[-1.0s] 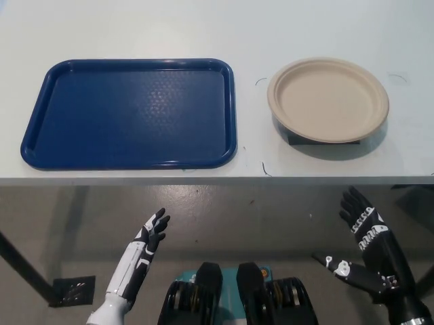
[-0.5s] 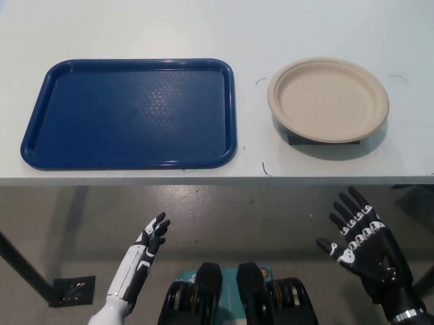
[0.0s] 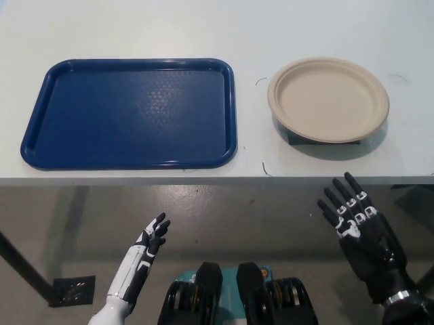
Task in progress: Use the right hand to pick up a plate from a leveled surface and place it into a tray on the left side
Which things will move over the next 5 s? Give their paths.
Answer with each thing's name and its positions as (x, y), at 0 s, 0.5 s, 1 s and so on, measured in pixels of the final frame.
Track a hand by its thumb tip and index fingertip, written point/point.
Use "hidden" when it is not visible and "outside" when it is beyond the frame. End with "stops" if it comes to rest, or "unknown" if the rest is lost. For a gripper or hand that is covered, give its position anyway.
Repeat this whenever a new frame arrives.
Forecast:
left hand: (164, 240)/(164, 213) (164, 240)/(164, 213) (167, 233)/(167, 208) (167, 231)/(169, 206) (168, 230)/(169, 205) (168, 228)/(170, 204) (169, 228)/(170, 203) (170, 226)/(171, 202) stops
right hand: (325, 213)/(347, 173) (347, 183)/(352, 156) (348, 168)/(342, 150) (342, 166)/(332, 154) (335, 163)/(326, 154) (331, 156)/(324, 149) (328, 148)/(323, 145) (327, 139)/(324, 141) (330, 130)/(329, 136) (339, 124)/(338, 134) (347, 127)/(346, 135)

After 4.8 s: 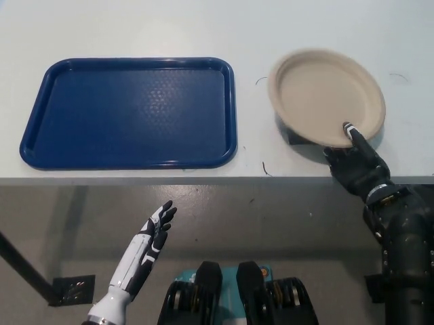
beige paper plate: (327, 98) (328, 98) (278, 72) (216, 63) (139, 68) (109, 64) (127, 82) (133, 93) stops
left hand: (170, 225)/(171, 201) (170, 221)/(172, 197) (170, 221)/(172, 197) (170, 221)/(172, 197) (171, 222)/(173, 198) (172, 223)/(175, 198) (172, 225)/(176, 196) (172, 226)/(177, 199) (173, 227)/(176, 203) (173, 235)/(177, 211) (174, 243)/(178, 219)
right hand: (346, 125)/(344, 134) (349, 130)/(349, 137) (305, 106)/(310, 112) (243, 94)/(254, 96) (166, 96)/(182, 93) (119, 93)/(140, 84) (124, 84)/(146, 66) (197, 135)/(212, 105) (288, 216)/(293, 167) (339, 266)/(344, 208) (341, 277)/(353, 223)

